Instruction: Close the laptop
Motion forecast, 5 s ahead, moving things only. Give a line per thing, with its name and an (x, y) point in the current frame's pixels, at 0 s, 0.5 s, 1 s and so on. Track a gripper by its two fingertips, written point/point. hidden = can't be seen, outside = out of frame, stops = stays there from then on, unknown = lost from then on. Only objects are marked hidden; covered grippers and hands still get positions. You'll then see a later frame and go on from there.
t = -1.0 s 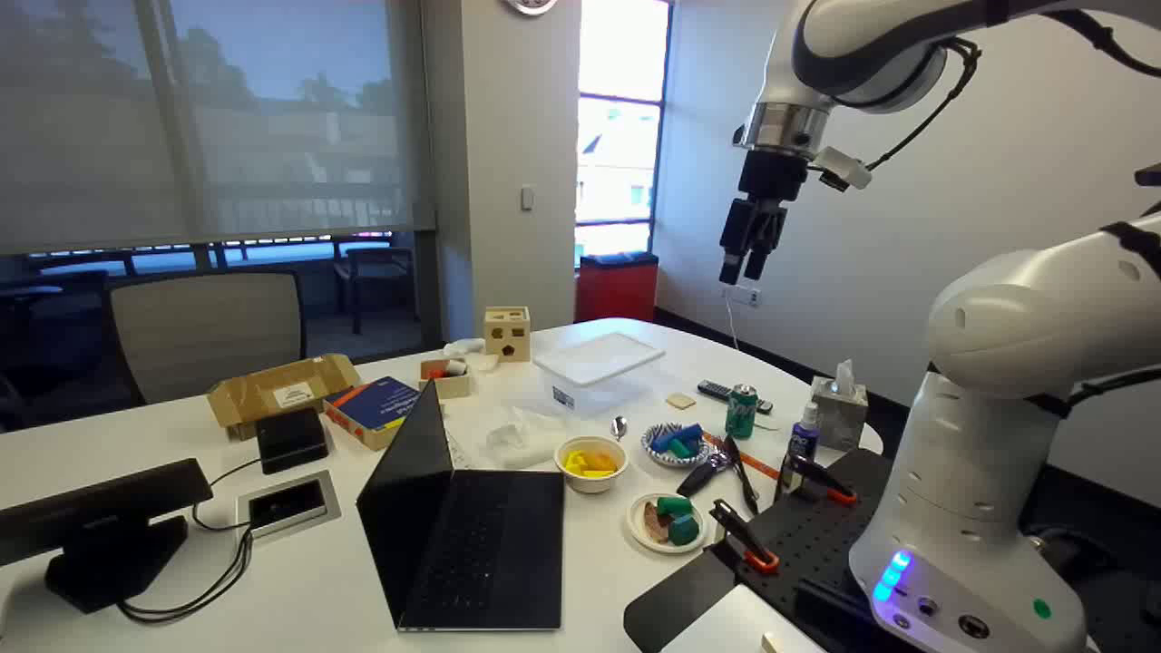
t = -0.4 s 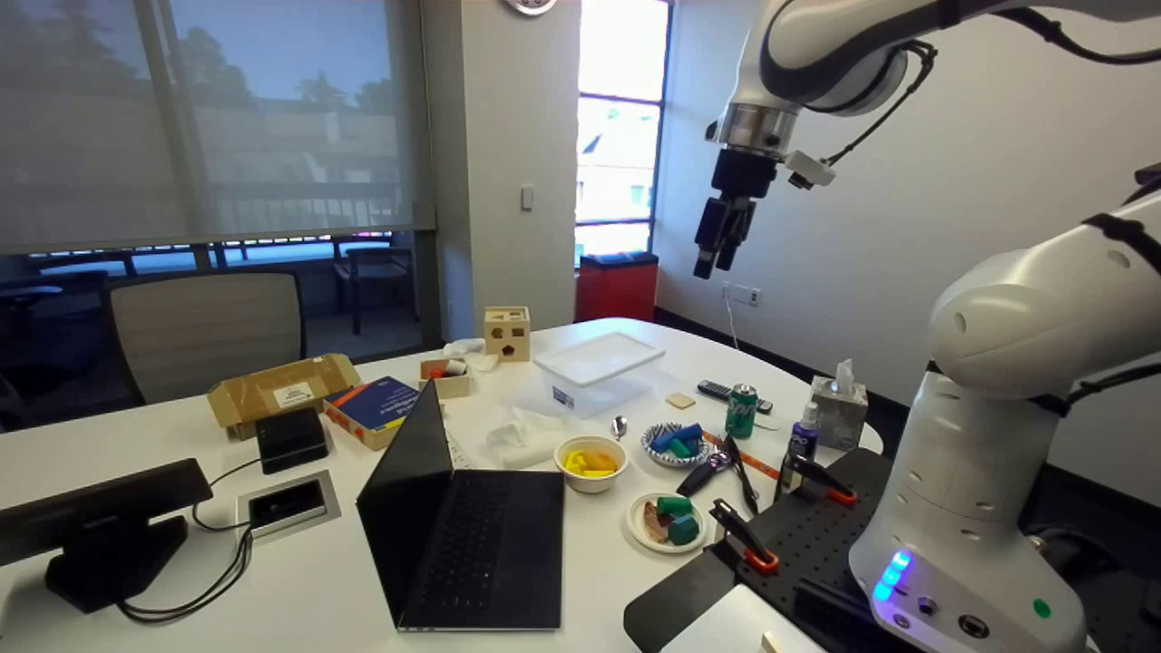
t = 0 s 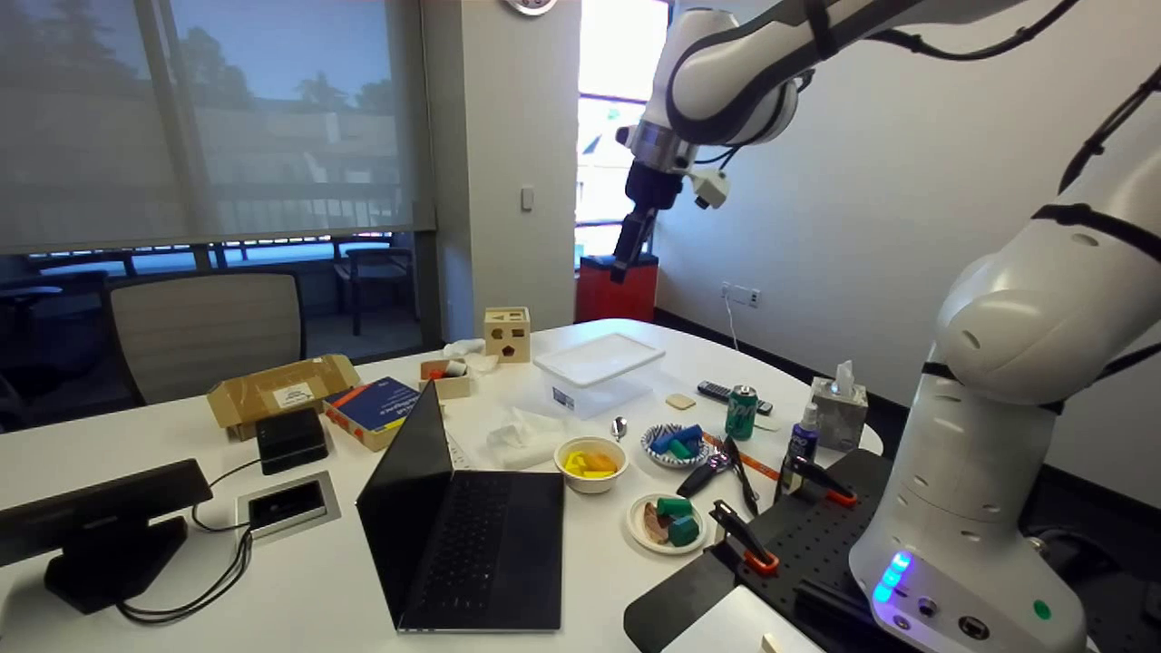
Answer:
silver laptop: (461, 526) (461, 526) (461, 526) (462, 526) (463, 526) (476, 528) (485, 527) (488, 537) stops
round orange toy: (599, 463) (599, 463) (599, 463) (599, 463) (599, 463) (599, 463) (599, 463) (598, 462) (594, 451) (581, 454) (565, 462)
gripper: (628, 262)/(615, 280) (509, 289)/(508, 314) (408, 334)/(416, 362) (385, 380)/(396, 403) (395, 399)/(405, 415) (447, 407)/(456, 409) (486, 430)/(492, 422) (507, 470)/(502, 462) (521, 499)/(505, 496) (521, 503)/(502, 503) (506, 470)/(487, 473)

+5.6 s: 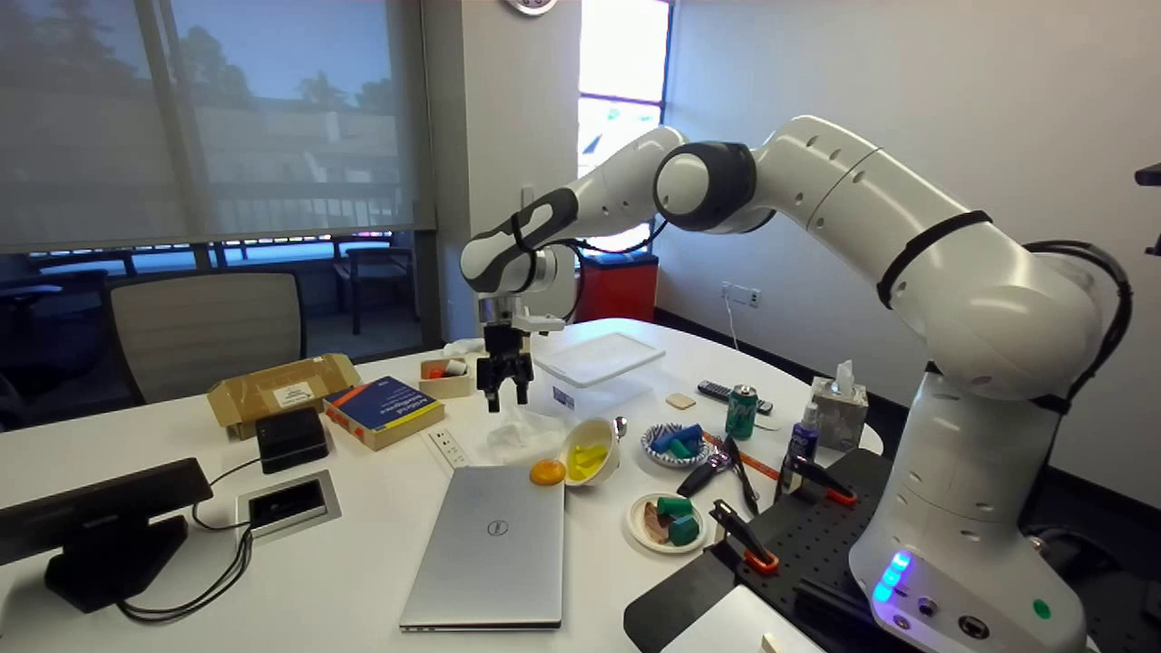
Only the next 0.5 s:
gripper: (520, 405)/(495, 413) (537, 361)/(505, 373)

